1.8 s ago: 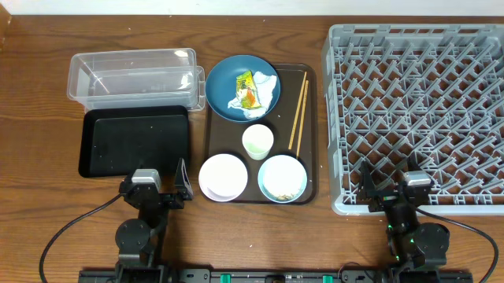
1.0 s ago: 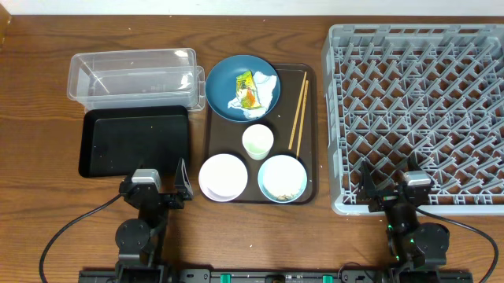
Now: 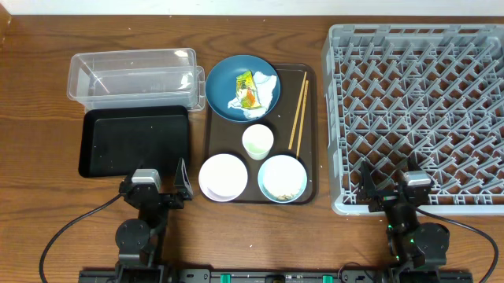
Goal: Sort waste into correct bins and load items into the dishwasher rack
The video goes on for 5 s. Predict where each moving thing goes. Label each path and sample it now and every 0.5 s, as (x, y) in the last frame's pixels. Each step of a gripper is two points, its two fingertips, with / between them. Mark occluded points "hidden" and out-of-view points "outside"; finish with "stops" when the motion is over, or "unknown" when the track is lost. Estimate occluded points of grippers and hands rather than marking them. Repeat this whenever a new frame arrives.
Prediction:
robot's left gripper: (142, 161)/(180, 160) (142, 161)/(180, 160) (142, 161)/(180, 160) (142, 161)/(180, 160) (142, 161)/(180, 160) (142, 161)/(180, 160) (142, 161)/(180, 160) (141, 154)/(180, 155) (143, 111)/(185, 117) (196, 57)/(233, 71) (229, 65)/(263, 71)
robot's right gripper: (364, 162)/(406, 158) (364, 162)/(406, 158) (364, 162)/(406, 158) (364, 162)/(406, 158) (364, 162)/(406, 158) (364, 162)/(406, 158) (362, 162)/(405, 156) (362, 155)/(408, 144) (359, 116)/(404, 101) (351, 96)/(394, 81) (352, 106)/(393, 93)

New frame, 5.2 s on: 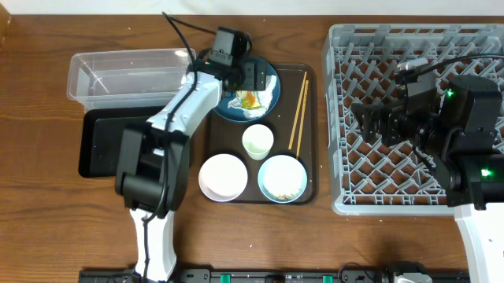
yellow snack wrapper: (248, 90) (248, 90) (248, 90) (248, 90) hidden hidden (149, 82) (156, 85) hidden hidden (156, 85)
crumpled white napkin: (255, 94) (255, 94) (255, 94) (254, 95) (228, 78) (178, 57) (159, 74) (167, 82) hidden hidden (167, 82)
robot's left gripper: (229, 75)/(262, 77) (239, 81)/(272, 87) (237, 85)/(269, 92) (247, 92)/(261, 96) (244, 66)/(245, 66) (151, 54)/(152, 54) (140, 67)/(153, 64) (128, 61)/(153, 54) (192, 99)/(215, 101) (225, 115)/(249, 120) (229, 132)/(253, 133)

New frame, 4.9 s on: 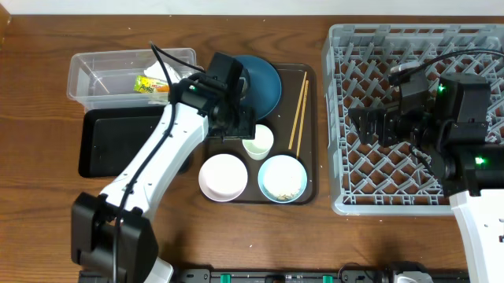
white cup: (257, 141) (257, 141) (256, 142) (256, 134) (255, 109) (261, 99) (263, 97) (261, 97) (279, 91) (327, 79) (369, 105)
robot's left gripper: (229, 129)/(253, 130) (231, 139)/(252, 140) (236, 142)/(246, 142) (241, 136)/(242, 136) (238, 112)/(238, 112) (251, 102)/(251, 102) (252, 102)/(252, 102) (252, 102)/(252, 102) (251, 102)/(252, 101) (249, 104)/(253, 101) (228, 109)/(237, 107)
robot's right gripper: (350, 111)/(390, 100) (350, 113)/(390, 102) (350, 113)/(390, 102) (347, 113)/(387, 102) (318, 97)/(341, 79) (288, 113)/(289, 86) (270, 117)/(268, 88) (266, 110)/(265, 88) (264, 109)/(263, 91) (340, 65)/(346, 62) (379, 107)/(400, 113)

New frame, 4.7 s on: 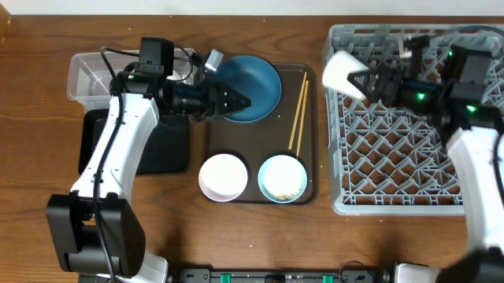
white cup: (346, 75) (385, 125) (399, 152) (395, 155) (390, 161) (382, 163) (377, 160) stops
robot's left gripper: (242, 105)/(249, 103) (219, 114)/(229, 112) (198, 123)/(210, 121) (195, 123)/(207, 121) (195, 123)/(207, 121) (195, 123)/(207, 121) (192, 118)/(205, 116) (187, 119)/(201, 119) (208, 133)/(222, 134) (201, 140)/(216, 139) (196, 139)/(211, 137)
robot's right gripper: (351, 78)/(361, 80) (390, 131)/(414, 137) (392, 147)/(417, 153) (385, 142)/(409, 146) (383, 149)/(409, 153) (377, 140)/(413, 145) (328, 96)/(361, 94) (295, 113)/(327, 106) (291, 101)/(323, 94) (271, 108)/(300, 101) (260, 128)/(288, 121)

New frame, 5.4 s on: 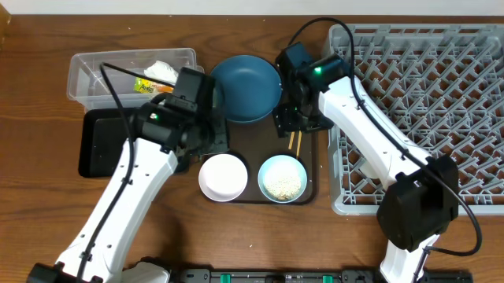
pale pink bowl: (223, 178) (223, 178) (223, 178) (222, 177) (220, 176) (276, 110) (359, 49) (388, 40) (379, 54) (367, 61) (354, 70)
robot's left gripper: (209, 140)/(224, 139) (217, 144)/(231, 143) (192, 142)/(207, 139) (158, 147)/(172, 141) (158, 146)/(172, 141) (158, 147)/(172, 141) (158, 143)/(173, 137) (156, 143)/(175, 135) stops
robot's right gripper: (282, 133)/(311, 128) (277, 129)/(306, 125) (239, 143)/(263, 135) (234, 163)/(243, 158) (238, 164)/(238, 164) (275, 108)/(275, 108) (393, 36)/(393, 36) (401, 38)/(401, 38) (387, 45)/(387, 45) (367, 48)/(368, 47) (339, 66)/(364, 45)

